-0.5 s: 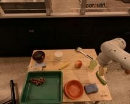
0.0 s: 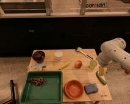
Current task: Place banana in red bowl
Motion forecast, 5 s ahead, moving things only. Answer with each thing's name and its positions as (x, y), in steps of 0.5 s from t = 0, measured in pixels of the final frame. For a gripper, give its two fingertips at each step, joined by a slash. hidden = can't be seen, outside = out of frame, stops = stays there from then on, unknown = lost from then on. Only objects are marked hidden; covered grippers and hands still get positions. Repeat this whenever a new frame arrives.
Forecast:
robot's right gripper: (101, 74)/(97, 60) (101, 74)/(97, 60) (101, 74)/(97, 60) (95, 72)/(91, 58) (92, 70)/(87, 57) (89, 68)/(84, 55) (87, 66)/(81, 54) (83, 65)/(77, 53) (80, 64)/(73, 52) (78, 63)/(71, 52) (76, 63)/(69, 53)

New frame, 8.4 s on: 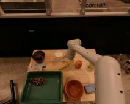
yellow banana: (65, 66) (65, 66) (65, 66) (66, 66) (66, 66) (67, 67) (68, 67) (69, 67) (70, 68) (71, 68) (72, 68)
robot's right gripper: (71, 66)/(63, 58) (71, 66)/(63, 59) (71, 66)/(63, 59) (68, 65)/(64, 62) (65, 64)/(65, 63) (66, 62)/(66, 62) (67, 59)/(66, 59) (68, 59)/(67, 58) (69, 58)/(68, 58) (70, 59)/(69, 58) (72, 60)/(71, 60)

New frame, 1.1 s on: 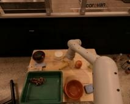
yellow banana: (65, 66) (66, 66) (67, 66) (67, 67) (68, 67) (69, 67) (70, 68) (71, 68) (72, 68) (73, 69) (74, 69)
robot's right gripper: (71, 66)/(63, 59) (67, 65)/(64, 62) (66, 64)/(65, 63) (66, 61)/(65, 61) (67, 59)/(66, 59) (68, 59)/(67, 58) (69, 58)/(68, 58) (70, 59)/(70, 59) (72, 61)/(72, 60) (74, 62)/(73, 62) (75, 65)/(75, 65)

